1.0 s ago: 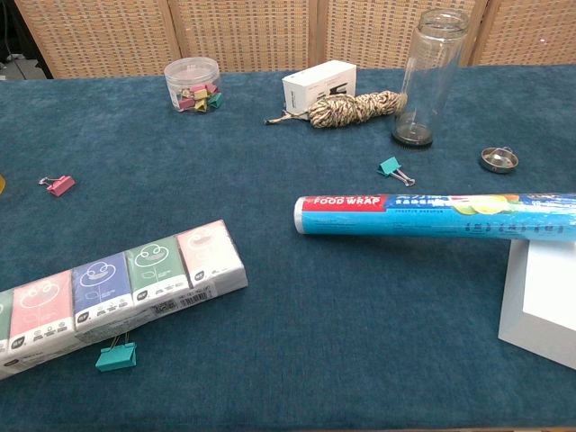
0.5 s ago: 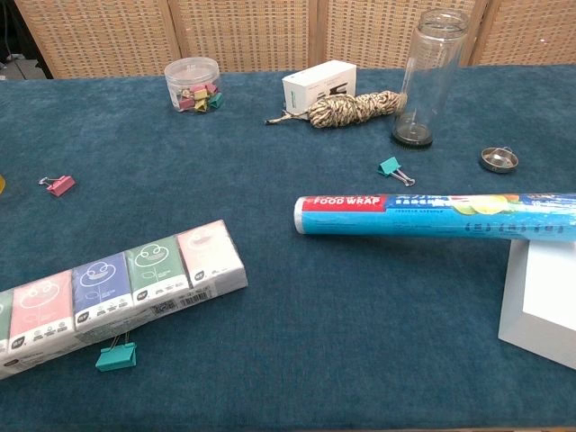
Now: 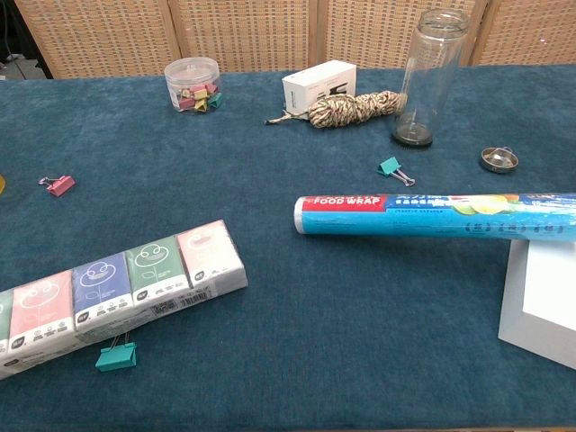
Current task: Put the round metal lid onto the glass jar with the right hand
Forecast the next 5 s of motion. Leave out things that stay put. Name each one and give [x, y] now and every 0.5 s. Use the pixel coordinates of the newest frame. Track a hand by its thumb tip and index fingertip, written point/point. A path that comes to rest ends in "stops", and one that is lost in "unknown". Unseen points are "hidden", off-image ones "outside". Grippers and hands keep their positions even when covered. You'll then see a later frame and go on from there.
round metal lid: [499, 160] [499, 160] [499, 160] [499, 160] [499, 160] [499, 160] [499, 160] [509, 139] [540, 69] hidden [468, 5]
black and silver robot hand: outside [567, 157]/[531, 84] [533, 145]/[517, 121] [510, 153]/[499, 134] [500, 158]/[493, 144] [501, 158]/[498, 151] [500, 158]/[498, 151] [510, 130]/[510, 126] [542, 56]/[543, 50] outside outside

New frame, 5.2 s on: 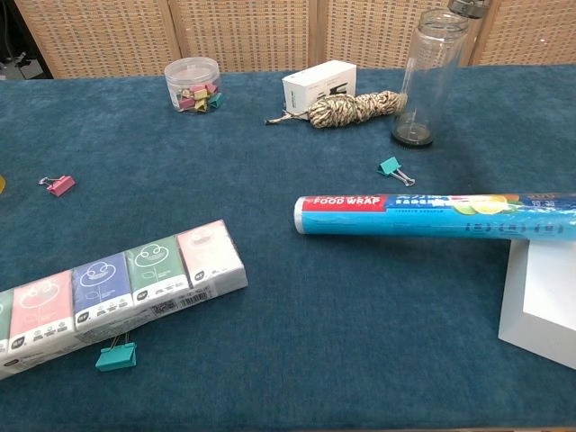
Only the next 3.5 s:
round metal lid: [468, 5] [454, 10] [447, 17] [444, 25] [442, 32] stops

